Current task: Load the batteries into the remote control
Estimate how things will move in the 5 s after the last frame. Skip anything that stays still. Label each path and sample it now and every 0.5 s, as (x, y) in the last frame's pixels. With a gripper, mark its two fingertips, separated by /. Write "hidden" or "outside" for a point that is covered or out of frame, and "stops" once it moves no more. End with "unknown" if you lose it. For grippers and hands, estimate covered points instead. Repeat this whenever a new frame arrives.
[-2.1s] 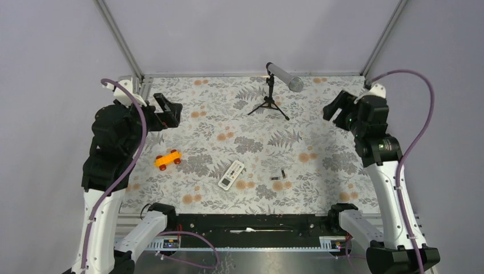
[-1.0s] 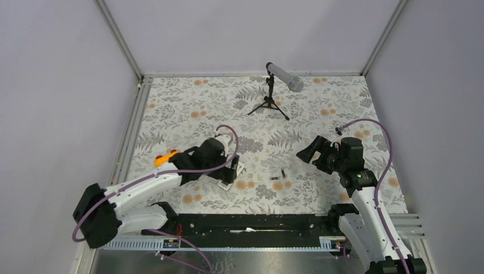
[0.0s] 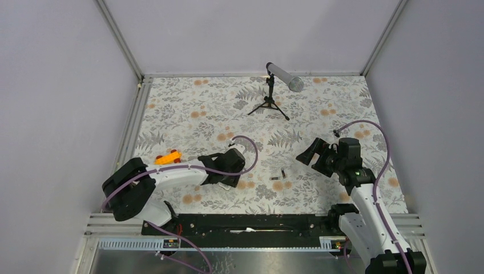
white remote control: (231, 175) (249, 168) (254, 166) (252, 175) (254, 172) (255, 168) (254, 159) (250, 144) (252, 146) (256, 144) (257, 141)
gray battery cover: hidden hidden hidden (262, 168) (265, 163) (267, 159) (266, 151) (261, 138) (260, 137) (265, 137) (267, 134)
robot's left gripper: (226, 176)/(235, 180) (252, 166)/(261, 172) (251, 170)/(255, 173) (250, 180)/(251, 181) (253, 178)/(253, 176) (255, 177)/(253, 173) (254, 168)/(250, 165) (243, 147)/(250, 152) (244, 153)/(251, 154) (247, 152)/(252, 149) (249, 143)/(251, 140)
robot's right gripper: (297, 158)/(312, 165) (287, 151)/(297, 155) (268, 149)/(275, 143) (267, 160)/(265, 146) (266, 172)/(259, 159) (265, 167)/(260, 160) (262, 156)/(259, 150) (257, 139)/(258, 140) (256, 138)/(257, 140) (265, 133)/(265, 135) (265, 133)/(265, 135)

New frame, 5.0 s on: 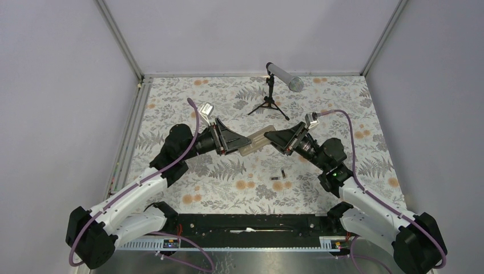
white remote control: (257, 141) (257, 139) (250, 149) (246, 156) (247, 156) (247, 154) (246, 154) (245, 156) (246, 155) stops
gray battery cover: (267, 134) (267, 132) (261, 146) (257, 155) (258, 154) stops
robot's left gripper: (249, 143)/(251, 140) (251, 140)/(252, 139) (240, 148)/(242, 149) (240, 155)/(242, 156) (241, 154)/(243, 154) (242, 153)/(244, 153) (242, 153)/(244, 152) (240, 155)/(242, 155) (242, 152)/(243, 151) stops
robot's right gripper: (265, 133)/(265, 135) (265, 130)/(264, 134) (269, 144)/(273, 145) (264, 150)/(265, 150) (262, 151)/(264, 152) (261, 151)/(264, 151) (258, 151)/(259, 151) (262, 151)/(264, 152) stops

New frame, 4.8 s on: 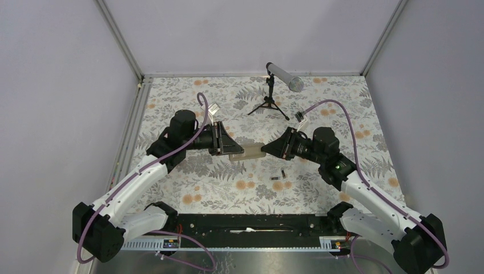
white remote control: (247, 152) (246, 152) (245, 154) (242, 159) (230, 157) (221, 154) (233, 161) (240, 169) (242, 172) (241, 159) (240, 146)
gray battery cover: (259, 151) (258, 151) (256, 154) (254, 159) (252, 161) (246, 165) hidden hidden (244, 166) stops
robot's left gripper: (242, 151)/(244, 150) (242, 150)/(244, 150) (240, 154)/(243, 153) (237, 159)/(240, 158) (230, 155)/(234, 155) (219, 153)/(223, 153) (231, 157)/(233, 159) (237, 167)/(238, 169) (239, 165)/(239, 167) (235, 146)/(245, 149) (237, 128)/(239, 127)
robot's right gripper: (261, 148)/(263, 148) (260, 149)/(261, 149) (259, 152)/(260, 152) (257, 156)/(259, 157) (259, 158)/(261, 159) (263, 158)/(269, 159) (252, 161)/(258, 155) (250, 175)/(248, 170) (248, 174)/(247, 172) (244, 159)/(245, 158) (242, 147)/(242, 147)

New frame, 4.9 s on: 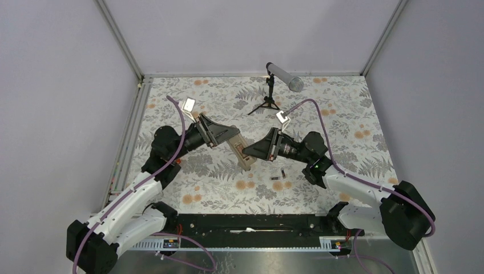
white remote control: (240, 147) (240, 140) (227, 145) (216, 150) (216, 151) (216, 152) (215, 151) (215, 151) (222, 150) (232, 146) (238, 144)
small black battery: (283, 173) (283, 173) hidden hidden (283, 173) (283, 173) (283, 173) (283, 173) (276, 156) (266, 148) (260, 148)
robot's left gripper: (237, 130)/(239, 129) (239, 127)/(240, 127) (229, 127)/(231, 127) (216, 138)/(219, 138) (216, 140)/(219, 140) (216, 141)/(219, 140) (215, 141)/(218, 141) (215, 141)/(218, 140) (220, 139)/(223, 139) (233, 134)/(235, 133) (242, 134)/(244, 134)
robot's right gripper: (242, 150)/(242, 149) (242, 143)/(241, 143) (248, 149)/(256, 150) (274, 170)/(283, 169) (283, 172)/(290, 172) (280, 172)/(285, 171) (281, 171)/(284, 171) (283, 170)/(284, 170) (277, 148)/(278, 147) (265, 144)/(265, 143) (256, 145)/(257, 144)

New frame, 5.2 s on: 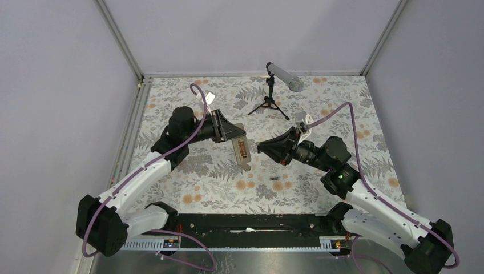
white remote control: (240, 144) (242, 142) (242, 142) (243, 144) (243, 143) (242, 143) (242, 144) (240, 142) (234, 136) stops
small black battery: (258, 148) (252, 143) (247, 145) (246, 146) (246, 146) (245, 147) (245, 148) (243, 147) (237, 141) stops
robot's left gripper: (243, 132)/(245, 132) (245, 130)/(247, 129) (244, 130)/(246, 129) (245, 133)/(247, 131) (245, 132)/(247, 131) (244, 133)/(247, 132) (244, 134)/(247, 132) (241, 131)/(244, 129) (232, 124)/(234, 122) stops
robot's right gripper: (257, 145)/(258, 143) (250, 141)/(251, 140) (247, 142)/(248, 141) (246, 142)/(247, 141) (245, 143)/(246, 142) (243, 144)/(246, 142) (239, 143)/(252, 136) (244, 140)/(262, 138) (250, 137)/(263, 145) (236, 133)/(244, 148) (232, 132)/(238, 148)

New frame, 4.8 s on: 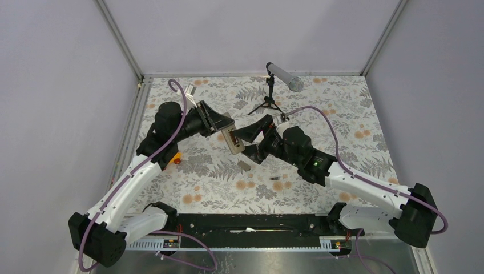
white remote control: (232, 133) (232, 135) (231, 139) (231, 141) (231, 139) (231, 140) (233, 139) (232, 133) (222, 135) (204, 133) (192, 131)
small black battery: (235, 138) (234, 140) (234, 144) (234, 146) (233, 145) (233, 145) (235, 143) (234, 138) (223, 140) (207, 137) (196, 135)
robot's left gripper: (232, 122)/(234, 121) (233, 124)/(235, 123) (234, 127)/(236, 127) (233, 128)/(235, 128) (233, 127)/(235, 126) (233, 128)/(235, 126) (234, 126)/(236, 124) (233, 120)/(234, 118) (224, 123)/(227, 122) (198, 122)/(201, 120) (189, 119)/(192, 117)
robot's right gripper: (233, 132)/(239, 147) (232, 132)/(235, 148) (232, 133)/(234, 147) (231, 135)/(234, 147) (231, 134)/(233, 143) (230, 136)/(232, 144) (230, 136)/(232, 142) (231, 135)/(233, 144) (242, 131)/(252, 135) (262, 181)/(272, 169) (275, 186)/(278, 174)

